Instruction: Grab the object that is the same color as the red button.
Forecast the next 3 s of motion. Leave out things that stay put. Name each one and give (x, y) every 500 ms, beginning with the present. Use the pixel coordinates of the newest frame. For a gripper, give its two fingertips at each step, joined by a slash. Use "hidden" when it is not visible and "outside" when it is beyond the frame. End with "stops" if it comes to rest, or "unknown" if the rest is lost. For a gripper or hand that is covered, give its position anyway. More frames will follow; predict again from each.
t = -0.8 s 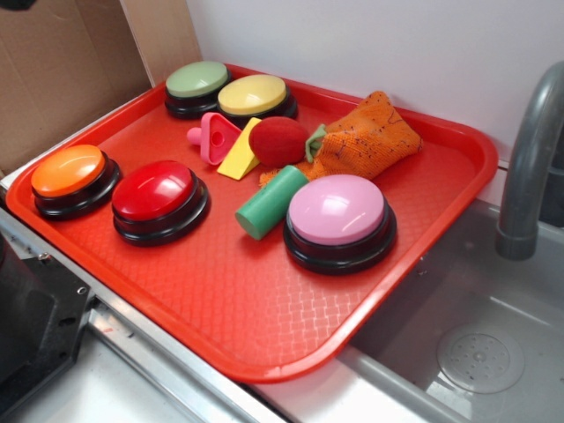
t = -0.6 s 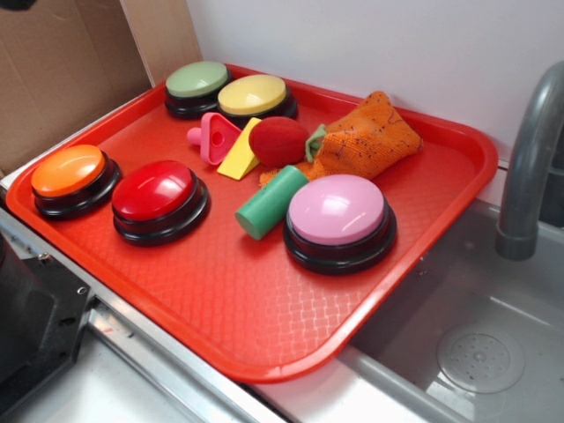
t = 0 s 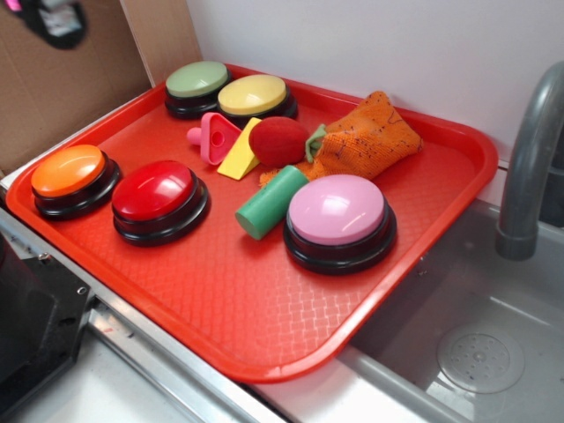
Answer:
red plush strawberry: (284, 142) (284, 142) (284, 142) (285, 141) (287, 139) (285, 136) (250, 108)
pink toy screw: (215, 138) (215, 138) (215, 138) (213, 138) (211, 138) (206, 138) (201, 139)
robot's right gripper: (39, 15)/(71, 35) (162, 37)/(177, 72) (249, 94)/(246, 127) (294, 125)/(286, 159) (286, 132)/(279, 164) (281, 137)/(278, 162) (250, 114)/(257, 134)

